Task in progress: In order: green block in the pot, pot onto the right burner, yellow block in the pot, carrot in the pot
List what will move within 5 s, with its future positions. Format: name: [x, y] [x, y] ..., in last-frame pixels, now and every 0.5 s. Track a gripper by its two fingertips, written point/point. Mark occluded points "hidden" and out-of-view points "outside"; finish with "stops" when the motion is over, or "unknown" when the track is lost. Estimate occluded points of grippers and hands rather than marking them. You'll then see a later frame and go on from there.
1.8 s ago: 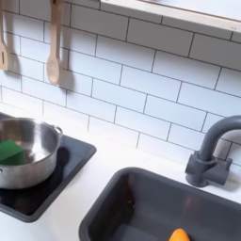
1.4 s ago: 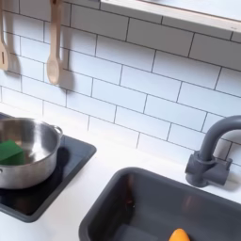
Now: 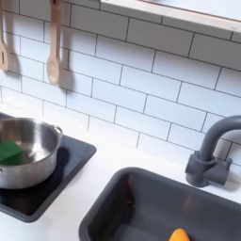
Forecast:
steel pot: [20, 153] [20, 153] [20, 153] [20, 153] [20, 153] [20, 153] [20, 153] [20, 153] [25, 154] [31, 155] [35, 155]
green block: [8, 154] [8, 154] [8, 154] [8, 154] [8, 154] [8, 154] [8, 154] [8, 154] [13, 155] [20, 156] [23, 156]

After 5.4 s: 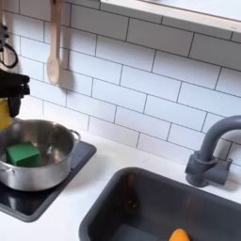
yellow block: [1, 113] [18, 112] [25, 120] [28, 129] [40, 163] [36, 164] stops
gripper: outside/[8, 105] [5, 107]/[31, 104] [12, 116]/[39, 113] [16, 126]/[43, 124] [14, 128]/[49, 125] [29, 124]/[63, 123] [55, 132]/[88, 133] [75, 145]/[109, 148] [91, 161]/[126, 168] [112, 176]/[146, 185] [131, 188]/[166, 199]

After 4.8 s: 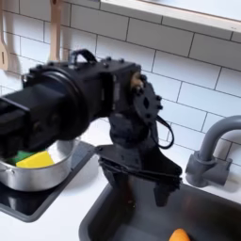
gripper: [124, 183]/[159, 193] [136, 192]/[171, 203] [136, 192]/[171, 203] [115, 176]/[145, 187] [114, 166]/[139, 176] [121, 180]/[146, 191] [138, 199]/[165, 212] [153, 213]/[183, 227] [161, 222]/[192, 237] [165, 225]/[195, 239] [171, 233]/outside

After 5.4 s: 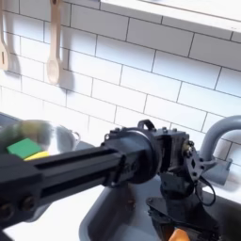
orange toy carrot: [179, 239] [181, 239] [185, 239] hidden hidden hidden [173, 239] [162, 224] [150, 209] [139, 193] [123, 181]
gripper: [167, 234]/outside [165, 233]/outside [170, 239]/outside [170, 238]/outside outside outside [170, 225]/[190, 233] [170, 198]/[191, 206] [160, 182]/[183, 189] [140, 170]/[164, 177] [121, 161]/[145, 167]

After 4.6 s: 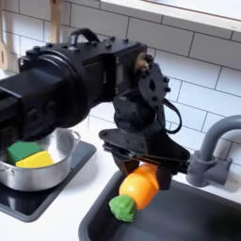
orange toy carrot: [136, 190] [119, 179] [99, 166] [85, 155] [71, 145] [64, 140] [59, 135] [54, 135] [46, 136] [41, 139] [40, 143]
gripper: [136, 169]/[160, 176] [118, 158]/[142, 164] [97, 147]/[121, 152] [83, 134]/[106, 138] [66, 126]/[89, 128] [57, 123]/[80, 124] [50, 116]/[72, 116] [47, 118]/[68, 117] [37, 118]/[59, 117] [31, 123]/[53, 121] [25, 128]/[53, 125]

